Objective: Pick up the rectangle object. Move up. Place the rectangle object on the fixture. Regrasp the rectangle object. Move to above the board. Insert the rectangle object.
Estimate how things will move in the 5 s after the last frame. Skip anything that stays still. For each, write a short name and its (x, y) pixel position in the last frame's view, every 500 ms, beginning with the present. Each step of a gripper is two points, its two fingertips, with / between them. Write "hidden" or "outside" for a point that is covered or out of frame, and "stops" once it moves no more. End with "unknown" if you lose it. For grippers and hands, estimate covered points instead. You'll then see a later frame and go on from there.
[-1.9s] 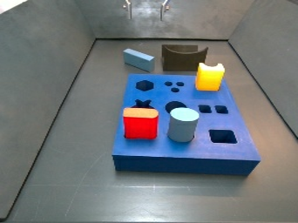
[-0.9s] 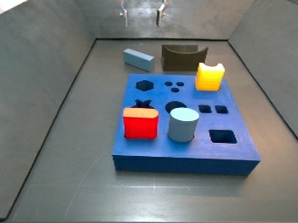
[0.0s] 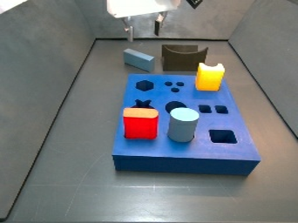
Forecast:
blue-gray rectangular block: (139, 60) (139, 60) (139, 60) (138, 60) (135, 61) (135, 61) (136, 60) (136, 56) (137, 51) (137, 39) (137, 20)
gripper: (157, 36)/(133, 41) (159, 39)/(137, 46) (158, 51)/(137, 59) (150, 59)/(129, 67) (145, 61)/(124, 69) (140, 64)/(130, 68) (141, 63)/(131, 67) (142, 61)/(132, 65) (142, 54)/(132, 57) (143, 41)/(132, 44) (142, 22)/(131, 25)

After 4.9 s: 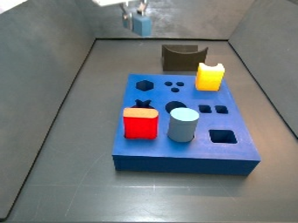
blue-gray rectangular block: (137, 24) (135, 2) (144, 20) (152, 39) (161, 58) (171, 29) (181, 7) (186, 1) (186, 11) (185, 27) (185, 43)
gripper: (142, 26)/(131, 29) (141, 5)/(129, 8) (153, 30)/(139, 32) (168, 53)/(154, 53) (168, 62)/(155, 62) (174, 36)/(160, 36) (190, 3)/(176, 3) (194, 3)/(180, 3) (191, 21)/(178, 21) (190, 43)/(178, 43) (191, 51)/(179, 50)

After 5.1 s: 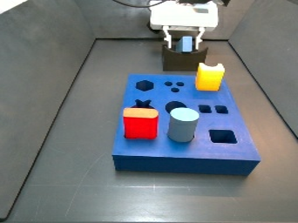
gripper: (196, 51)/(173, 50) (201, 38)/(174, 38) (205, 18)/(176, 17) (211, 3)/outside (215, 2)/outside (214, 3)/outside (212, 4)/outside (211, 3)/outside (210, 2)/outside outside outside

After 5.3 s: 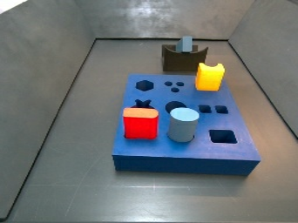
blue-gray rectangular block: (184, 46) (184, 46) (184, 46) (184, 46) (184, 46) (184, 46) (183, 44) (182, 34) (184, 13) (185, 0) hidden
gripper: outside outside outside (201, 16)/(171, 15) (197, 36)/(170, 36) (197, 46)/(170, 46) (191, 46)/(175, 46) (191, 33)/(178, 33) (193, 8)/(179, 9) outside outside

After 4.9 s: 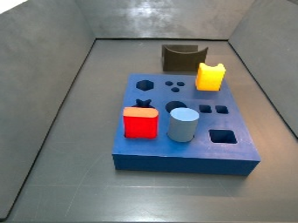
blue-gray rectangular block: hidden hidden (166, 0) (149, 27) (146, 31) (145, 36) (144, 37) (145, 37) (151, 33) (161, 20) (161, 18)
gripper: outside outside outside (162, 20)/(139, 18) (160, 26)/(136, 24) (160, 29)/(136, 26) (160, 29)/(136, 27) (161, 30)/(137, 28) (166, 26)/(142, 23) (180, 8)/(156, 4) (178, 8)/(157, 2)

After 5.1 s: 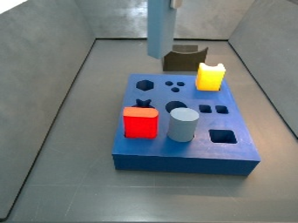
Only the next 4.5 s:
blue-gray rectangular block: (162, 17) (181, 36) (201, 55) (214, 68) (215, 77) (226, 81) (238, 82) (238, 87) (237, 96) (237, 105)
gripper: (180, 8)/(159, 3) (200, 20)/(178, 15) (219, 45)/(198, 40) (231, 60)/(210, 53) (230, 75)/(212, 66) (249, 69)/(228, 60) (258, 77)/(239, 66) (253, 84)/(238, 71) (244, 92)/(237, 78) (253, 108)/(245, 93)

